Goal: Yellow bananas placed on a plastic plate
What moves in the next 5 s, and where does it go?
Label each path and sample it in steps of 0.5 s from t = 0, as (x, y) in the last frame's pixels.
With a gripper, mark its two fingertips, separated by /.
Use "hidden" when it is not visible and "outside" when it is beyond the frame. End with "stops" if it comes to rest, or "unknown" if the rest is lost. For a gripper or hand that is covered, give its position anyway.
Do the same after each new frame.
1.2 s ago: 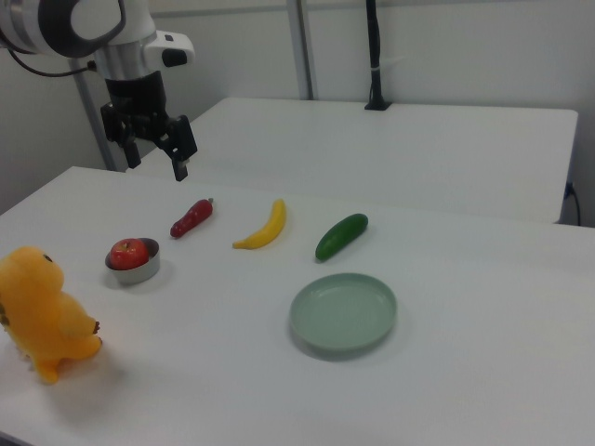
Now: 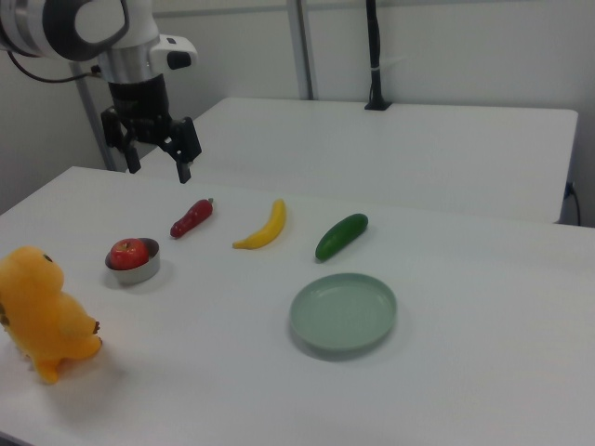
yellow banana: (267, 230) (267, 230) (267, 230) (267, 230) (267, 230) (267, 230) (267, 231) (267, 231) (268, 231) (272, 225) (280, 214)
gripper: (185, 181)/(139, 173) (204, 193)/(157, 187) (228, 196)/(184, 191) (249, 187)/(208, 184) (274, 180)/(237, 176) (287, 200)/(253, 195) (287, 220)/(255, 213) (288, 225)/(256, 221) (283, 229)/(265, 227) (282, 224)/(271, 223) (284, 198)/(273, 197)

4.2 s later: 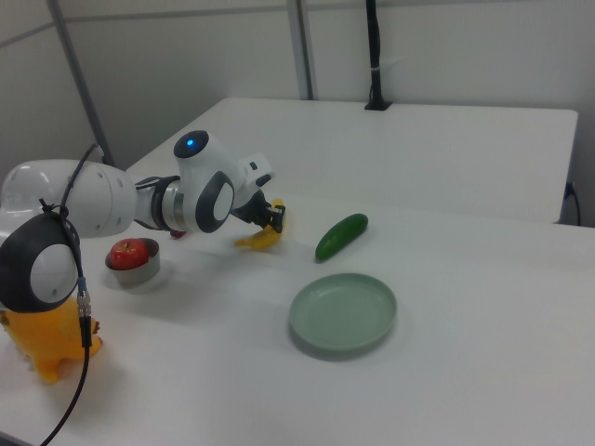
yellow banana: (268, 231) (276, 220) (284, 208) (295, 211) (318, 256) (340, 300) (343, 314) (345, 326) stops
gripper: (280, 230)/(270, 228) (283, 207)/(272, 206) (286, 194)/(274, 193) (313, 210)/(303, 205) (338, 277)/(328, 271) (353, 307)/(344, 300) (352, 309)/(342, 301) (356, 311)/(331, 290) (346, 265)/(320, 245) (247, 189)/(222, 170) (179, 176)/(150, 157)

